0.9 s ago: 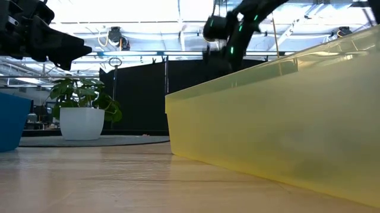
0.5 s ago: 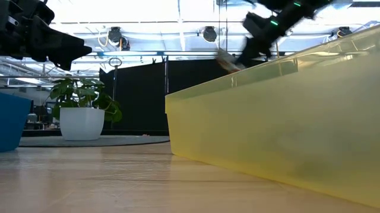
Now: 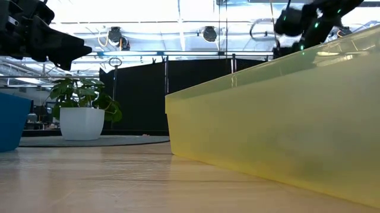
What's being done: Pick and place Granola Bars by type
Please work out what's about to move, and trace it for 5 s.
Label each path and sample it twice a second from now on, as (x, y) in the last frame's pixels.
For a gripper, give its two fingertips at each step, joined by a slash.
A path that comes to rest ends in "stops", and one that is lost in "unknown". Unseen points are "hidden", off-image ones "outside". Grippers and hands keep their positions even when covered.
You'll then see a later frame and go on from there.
robot's right gripper: (281, 90)/(281, 90) (277, 98)/(278, 98) (242, 78)/(244, 79) (238, 111)/(236, 108) (234, 126)/(232, 122) (230, 127)/(229, 123) (230, 137)/(229, 135) (223, 118)/(223, 118) (267, 74)/(267, 74) (293, 115)/(293, 115) (272, 104)/(277, 104)

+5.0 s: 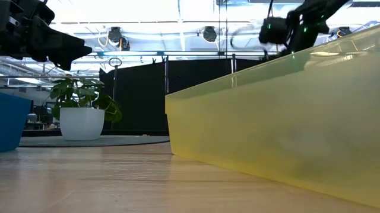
robot's right gripper: (272, 104)/(277, 104) (253, 106)/(253, 104) (255, 133)/(252, 129) (255, 134)/(254, 134) (223, 100)/(223, 100) (266, 77)/(266, 77) (280, 114)/(281, 114) (262, 78)/(266, 81) (279, 48)/(279, 52) (281, 61)/(281, 63) (280, 72)/(281, 74)

